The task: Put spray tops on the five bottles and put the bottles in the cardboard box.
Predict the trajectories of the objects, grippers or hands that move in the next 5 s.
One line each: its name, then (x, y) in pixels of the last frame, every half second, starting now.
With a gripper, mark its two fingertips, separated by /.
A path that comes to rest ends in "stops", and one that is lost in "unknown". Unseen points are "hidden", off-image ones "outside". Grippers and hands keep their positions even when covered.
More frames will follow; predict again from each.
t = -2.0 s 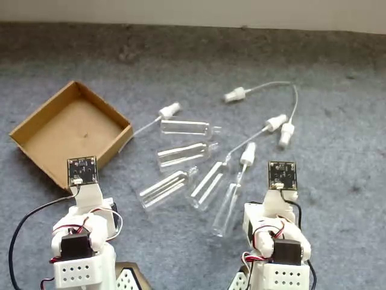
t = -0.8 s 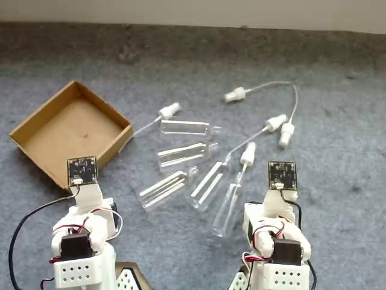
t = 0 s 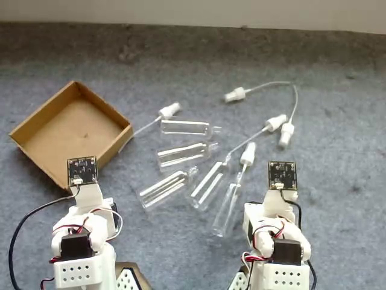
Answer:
left gripper: (98, 204)/(102, 204) (98, 204)/(102, 204) (98, 204)/(102, 204) (98, 181)/(103, 181) (113, 170)/(117, 171) (116, 176)/(120, 178) (146, 179)/(150, 183) (161, 176)/(170, 186) (168, 172)/(184, 201) (169, 166)/(189, 205) (165, 170)/(184, 207)

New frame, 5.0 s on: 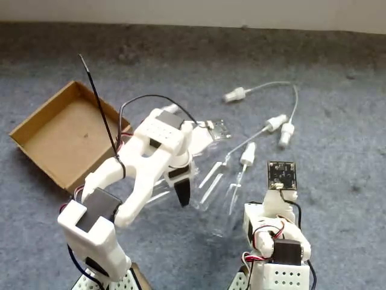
clear plastic bottle: (168, 189) (168, 188) (168, 185) (167, 184) (169, 179) (171, 173) (170, 156) (162, 155) (161, 150) stops
left gripper: (165, 170)/(184, 207) (165, 174)/(183, 207) (166, 174)/(177, 199) (164, 172)/(177, 198) (165, 164)/(186, 189) (166, 156)/(195, 181) (159, 141)/(193, 160) (151, 137)/(184, 152) (150, 132)/(184, 146) (149, 132)/(184, 144) (147, 135)/(184, 142)
right gripper: (261, 207)/(265, 207) (261, 207)/(265, 207) (261, 207)/(265, 207) (261, 207)/(265, 207) (261, 207)/(265, 207) (261, 207)/(265, 207) (261, 207)/(265, 207) (261, 207)/(265, 207) (255, 195)/(259, 195) (268, 184)/(272, 184) (285, 173)/(290, 174)

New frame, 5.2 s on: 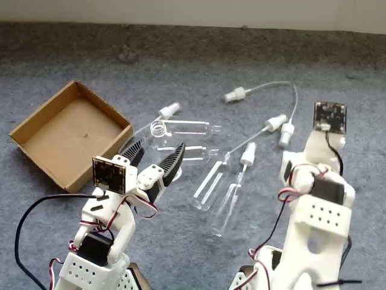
clear plastic bottle: (164, 152) (164, 153) (165, 154) (165, 154) (165, 154) (165, 154) (165, 154) (166, 155) (174, 159) (182, 163) (195, 178)
white spray top with tube: (245, 163) (245, 163) (245, 163) (246, 163) (247, 164) (252, 148) (256, 131) (259, 115) (255, 100) (252, 86) (263, 92)
clear plastic bottle: (228, 207) (228, 207) (228, 207) (228, 207) (228, 207) (225, 207) (222, 206) stops
left gripper: (147, 136)/(185, 142) (147, 137)/(185, 143) (147, 138)/(185, 144) (147, 138)/(185, 144) (147, 138)/(185, 144) (147, 138)/(185, 144) (147, 138)/(185, 144) (148, 139)/(186, 146) (157, 143)/(195, 152) (165, 148)/(203, 158) (181, 163)/(218, 178)
right gripper: (293, 169)/(297, 170) (272, 156)/(283, 157) (251, 143)/(268, 144) (244, 150)/(262, 151) (241, 162)/(258, 163) (246, 144)/(261, 145) (251, 125)/(265, 127) (254, 108)/(268, 109) (247, 92)/(266, 95) (240, 77)/(264, 80) (248, 81)/(276, 84)

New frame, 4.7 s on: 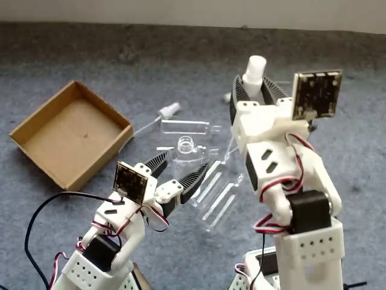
clear plastic bottle: (187, 167) (201, 184) (211, 196) (211, 196) (211, 196) (209, 195) (206, 190) (204, 183) (199, 173) (178, 152) (171, 146)
white spray top with tube: (252, 83) (270, 98) (250, 122) (243, 129) (235, 137) (223, 159) (216, 169) (211, 164) (201, 152) (172, 129) (162, 122)
left gripper: (171, 150)/(209, 163) (188, 172)/(224, 188) (201, 182)/(235, 205) (201, 182)/(234, 206) (201, 182)/(234, 207) (200, 180)/(233, 206) (198, 176)/(230, 200) (192, 170)/(227, 190) (181, 159)/(221, 175) (159, 134)/(204, 144) (151, 126)/(196, 134)
right gripper: (238, 75)/(264, 77) (255, 85)/(283, 89) (235, 111)/(266, 112) (229, 120)/(257, 119) (223, 129)/(247, 127) (212, 156)/(234, 150) (206, 170)/(229, 162) (230, 161)/(264, 157) (260, 150)/(306, 149) (247, 157)/(280, 157) (227, 160)/(240, 159)

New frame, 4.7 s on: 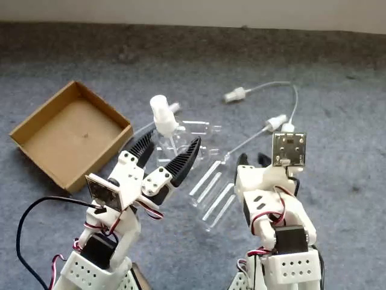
clear plastic bottle: (174, 148) (169, 144) (164, 140) (173, 144) (178, 148) (162, 146) (126, 139) (92, 131) (86, 118) (78, 108) (73, 104)
white spray top with tube: (166, 124) (158, 120) (149, 117) (158, 124) (160, 135) (143, 139) (114, 130) (86, 121) (80, 101) (71, 85) (64, 81)
left gripper: (155, 129)/(200, 137) (147, 124)/(193, 131) (139, 120)/(186, 125) (148, 127)/(197, 134) (153, 133)/(202, 139) (138, 133)/(185, 136) (103, 128)/(148, 126) (70, 122)/(113, 116) (66, 107)/(105, 102) (60, 97)/(94, 93) (56, 93)/(87, 90)
right gripper: (244, 153)/(260, 153) (213, 166)/(223, 164) (183, 178)/(187, 176) (177, 171)/(181, 169) (187, 163)/(192, 161) (195, 158)/(200, 156) (194, 158)/(198, 157) (193, 159)/(197, 158) stops

